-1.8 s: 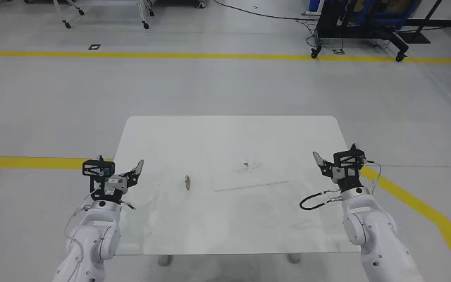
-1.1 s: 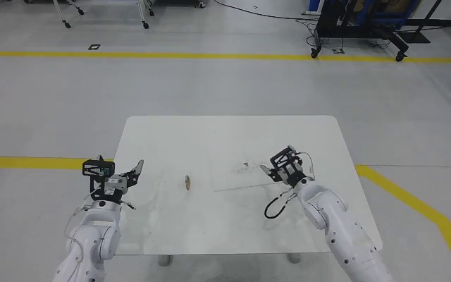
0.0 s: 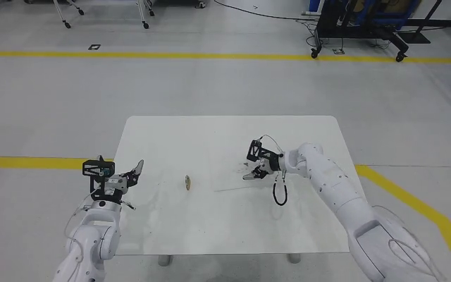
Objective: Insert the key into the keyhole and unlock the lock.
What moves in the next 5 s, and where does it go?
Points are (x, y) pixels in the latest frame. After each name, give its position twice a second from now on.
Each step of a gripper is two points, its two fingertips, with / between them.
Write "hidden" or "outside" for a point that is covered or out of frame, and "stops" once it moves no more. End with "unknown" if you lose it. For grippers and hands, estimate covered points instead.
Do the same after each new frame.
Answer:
small metal key: (246, 164) (245, 164) (243, 163) (245, 159) (246, 157) (242, 158) (237, 158) (235, 157) (231, 157) stops
robot's left gripper: (101, 157)/(146, 162) (101, 157)/(146, 162) (101, 157)/(146, 162) (101, 157)/(146, 162) (101, 157)/(146, 162) (101, 157)/(146, 162) (119, 154)/(159, 162) (174, 133)/(175, 164) (188, 135)/(194, 170) (224, 152)/(226, 172) (223, 149)/(222, 158)
robot's right gripper: (244, 180)/(252, 153) (241, 165)/(243, 161) (241, 163)/(241, 163) (243, 157)/(244, 156) (244, 158)/(244, 157) (264, 147)/(265, 146) (259, 149)/(260, 149) (237, 149)/(237, 149) (234, 153)/(234, 152) (236, 145)/(236, 145) (238, 144)/(238, 144)

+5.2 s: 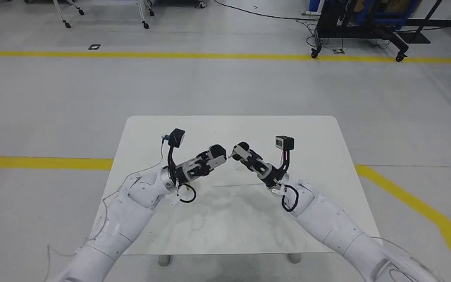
small metal key: (232, 156) (230, 157) (230, 156) (230, 156) (230, 156) (230, 156) (229, 154) (225, 152) (231, 170) (235, 182) (236, 187)
robot's left gripper: (225, 151)/(224, 160) (228, 155)/(228, 159) (229, 158)/(229, 158) (224, 153)/(224, 153) (226, 157)/(227, 158) (229, 159)/(229, 159) (229, 159)/(229, 159) (222, 153)/(222, 153) (227, 171)/(227, 171) (231, 187)/(231, 188) (232, 188)/(232, 189)
robot's right gripper: (234, 146)/(234, 146) (231, 148)/(231, 148) (230, 149)/(230, 149) (230, 150)/(230, 150) (232, 149)/(232, 149) (231, 149)/(231, 149) (233, 151)/(231, 147) (239, 156)/(233, 148) (242, 171)/(245, 151) (236, 183)/(237, 176) (235, 188)/(235, 188)

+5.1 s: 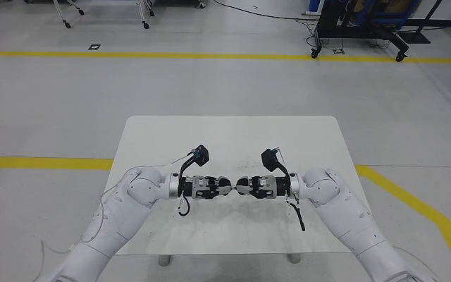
small metal key: (236, 188) (243, 173) (259, 157) stops
brass padlock: hidden (187, 183) (187, 183) (187, 183) (187, 183) (187, 182) (189, 182) (192, 178) (195, 167) (194, 166) (194, 162)
robot's left gripper: (232, 188)/(232, 189) (221, 164)/(225, 181) (217, 162)/(222, 186) (177, 162)/(196, 185) (182, 177)/(210, 195) (184, 179)/(201, 186) (192, 180)/(193, 180) (192, 171)/(193, 171) (194, 164)/(194, 164) (192, 162)/(192, 162) (191, 159)/(191, 159)
robot's right gripper: (235, 189)/(235, 188) (244, 174)/(244, 174) (262, 155)/(262, 155) stops

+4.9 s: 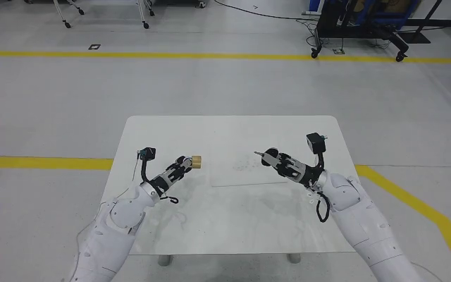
small metal key: (261, 154) (261, 154) (256, 137) (252, 134) (232, 138) (228, 146) (235, 140) (239, 144) (238, 146) (237, 154) (232, 156)
brass padlock: (194, 162) (194, 162) (214, 157) (218, 155) (223, 159) (218, 164) (218, 161) (220, 147) stops
robot's left gripper: (191, 159)/(191, 159) (191, 159)/(191, 159) (210, 154)/(210, 154) (215, 151)/(215, 151) (221, 155)/(221, 155) (222, 156)/(222, 156) (222, 153)/(222, 153) (223, 141)/(223, 140) stops
robot's right gripper: (262, 155)/(262, 155) (262, 155)/(262, 155) (257, 137)/(257, 137) (252, 135)/(252, 135) (232, 138)/(232, 138) (228, 146)/(228, 146) (236, 140)/(235, 140) (240, 144)/(240, 144) (240, 146)/(239, 146) (238, 154)/(238, 154) (230, 157)/(230, 158)

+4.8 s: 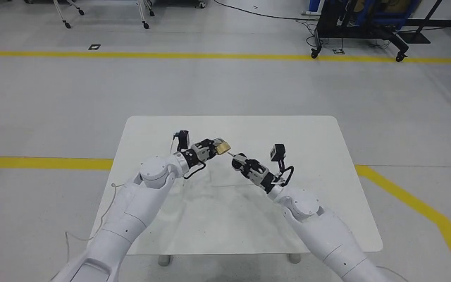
small metal key: (233, 156) (231, 155) (232, 152) (231, 153) (230, 153) (231, 151) (232, 150) (230, 149) (227, 149) stops
robot's right gripper: (234, 156)/(234, 156) (231, 153)/(231, 153) (233, 151)/(233, 151) (236, 151)/(236, 151) (232, 151)/(232, 151) (235, 148)/(235, 149) (234, 149)/(234, 149) (233, 149)/(233, 149) (230, 149)/(230, 149) (229, 142)/(231, 155) (233, 140)/(230, 163)

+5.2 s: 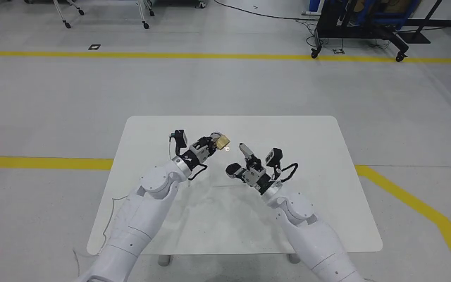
small metal key: (226, 148) (226, 148) (227, 149) (228, 147) (229, 145) (230, 143) (229, 156) (249, 174) (251, 180) (247, 178) (243, 177)
brass padlock: (221, 140) (221, 141) (222, 142) (222, 141) (221, 139) (221, 138) (223, 148) (244, 168) (247, 172) (243, 171) (240, 170)
robot's left gripper: (222, 134)/(222, 133) (222, 134)/(222, 133) (224, 135)/(223, 135) (224, 135)/(224, 135) (223, 134)/(223, 134) (218, 129)/(218, 129) (228, 135)/(228, 135) (239, 164)/(239, 163) (239, 164)/(251, 159) (220, 146)/(239, 127) (216, 141)/(230, 120)
robot's right gripper: (242, 143)/(228, 168) (229, 150)/(223, 160) (232, 146)/(226, 155) (228, 148)/(228, 149) (233, 143)/(232, 144) (231, 143)/(230, 144) (286, 127)/(257, 154) (303, 128)/(268, 154) stops

